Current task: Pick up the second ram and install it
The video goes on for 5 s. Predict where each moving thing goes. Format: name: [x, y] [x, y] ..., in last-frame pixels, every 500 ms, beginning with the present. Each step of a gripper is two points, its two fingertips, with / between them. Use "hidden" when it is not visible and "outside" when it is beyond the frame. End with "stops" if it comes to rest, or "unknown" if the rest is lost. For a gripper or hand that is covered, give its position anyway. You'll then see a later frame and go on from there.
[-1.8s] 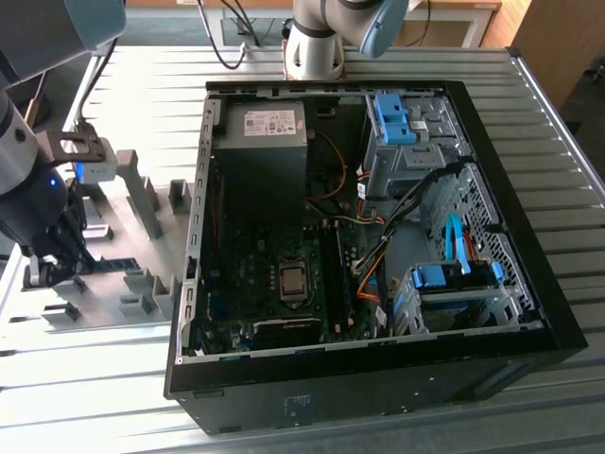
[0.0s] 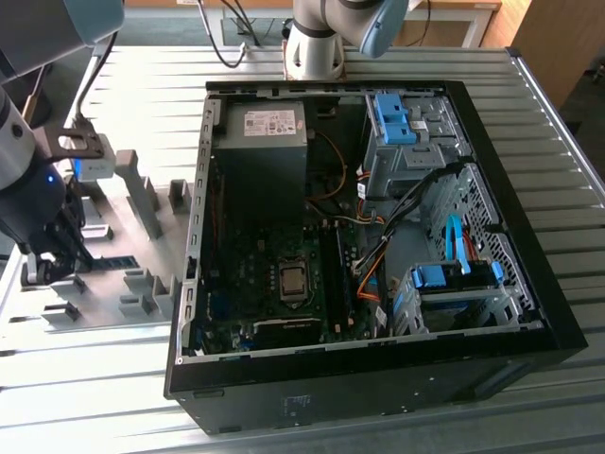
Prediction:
RAM stick: [84, 265] [83, 264] [82, 263] [81, 261] [80, 259] [78, 256] [77, 254] [75, 252] [73, 250] [72, 247] [70, 245]
robot gripper: [79, 268]/[82, 262] [79, 267]/[81, 261] [78, 266]/[81, 260] [77, 264]/[80, 258] [75, 262]/[78, 256] [73, 259]/[76, 253] [72, 257]/[75, 251] [71, 255]/[73, 249] [69, 253]/[72, 247] [67, 250]/[70, 245] [65, 248]/[68, 242]

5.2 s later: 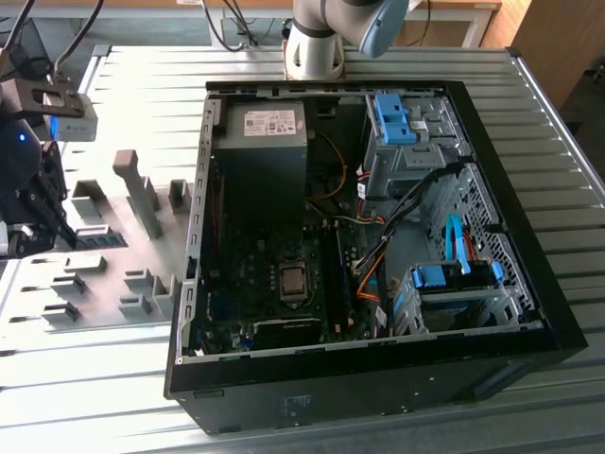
robot gripper: [64, 247]/[67, 241] [63, 244]/[66, 239] [62, 244]/[65, 239] [62, 245]/[65, 239] [62, 244]/[65, 239] [61, 244]/[64, 238] [61, 243]/[64, 238] [60, 242]/[63, 237] [59, 240]/[61, 235] stops

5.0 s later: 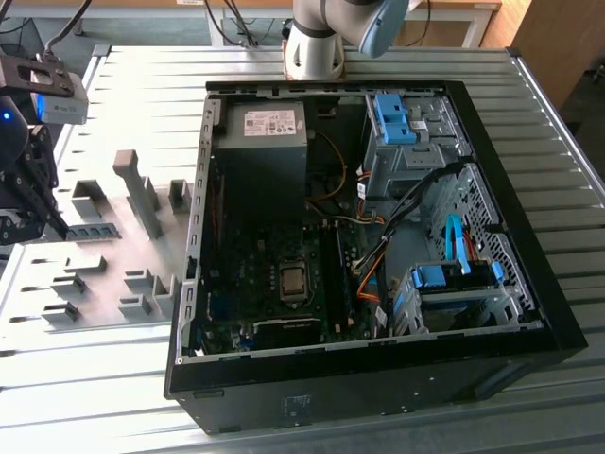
RAM stick: [61, 235] [60, 232] [58, 230] [56, 229] [55, 227] [53, 225] [52, 223] [50, 221] [49, 219] [47, 216] [44, 213]
robot gripper: [56, 236]/[59, 231] [54, 234]/[56, 229] [52, 232]/[54, 227] [50, 231]/[53, 225] [48, 229]/[51, 223] [46, 227]/[50, 221] [45, 225]/[48, 219] [43, 223]/[47, 217] [41, 221]/[45, 214] [39, 218]/[43, 212] [37, 215]/[41, 208]

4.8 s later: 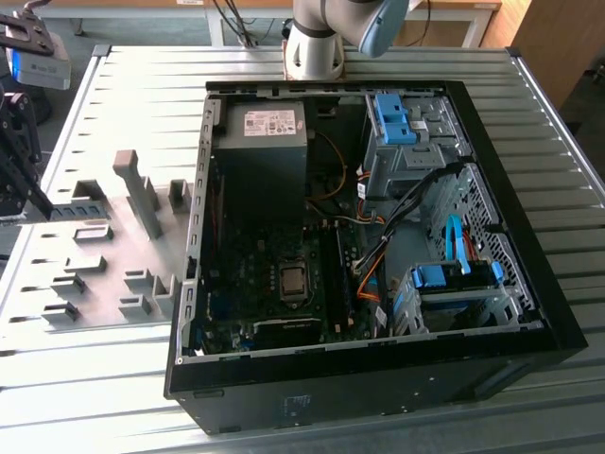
RAM stick: [45, 215] [42, 211] [40, 208] [38, 205] [37, 204] [36, 203] [35, 201] [32, 197] [29, 193] [26, 188] [23, 183]
robot gripper: [38, 217]/[42, 210] [35, 213]/[39, 206] [33, 209]/[36, 203] [30, 207]/[34, 201] [30, 206]/[33, 200] [29, 205]/[33, 198] [28, 203]/[31, 197] [24, 199]/[28, 193] [21, 195]/[25, 188] [18, 191]/[22, 184] [14, 186]/[18, 180]

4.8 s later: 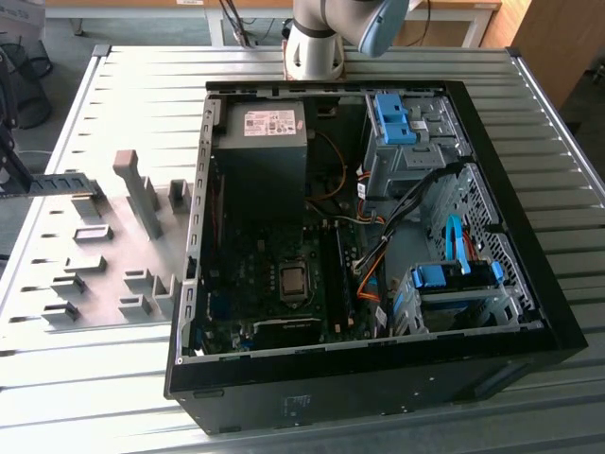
RAM stick: [25, 185] [20, 180] [16, 175] [13, 172] [11, 169] [10, 166] [8, 163] [6, 159] [4, 155] [3, 151] [2, 149]
robot gripper: [16, 188]/[20, 182] [12, 183]/[16, 176] [7, 178]/[11, 171] [5, 175]/[9, 168] [3, 172]/[7, 165] [2, 169]/[6, 162] [1, 166]/[5, 159] [1, 162]/[3, 155] [0, 159]/[2, 151] [0, 155]/[1, 148] [0, 153]/[1, 145]

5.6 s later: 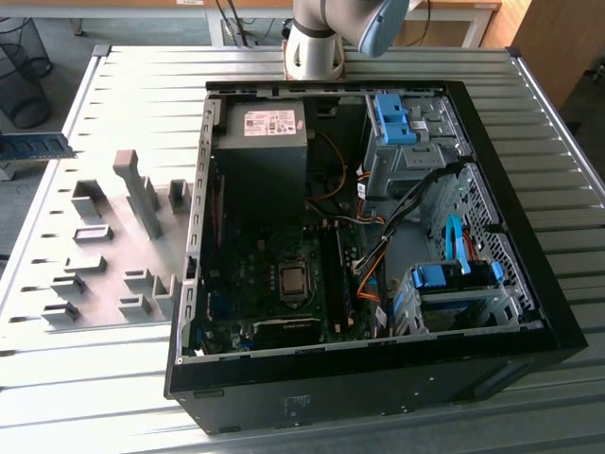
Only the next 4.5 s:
RAM stick: [1, 148] [2, 148] [4, 148] [6, 148] [8, 148] [11, 148] [14, 148] [16, 148] stops
robot gripper: [0, 151]/[0, 144] [0, 151]/[1, 144] [0, 151]/[3, 144] [0, 151]/[4, 144] [1, 151]/[5, 144] [4, 151]/[7, 144] [5, 151]/[9, 144] [7, 151]/[11, 144] stops

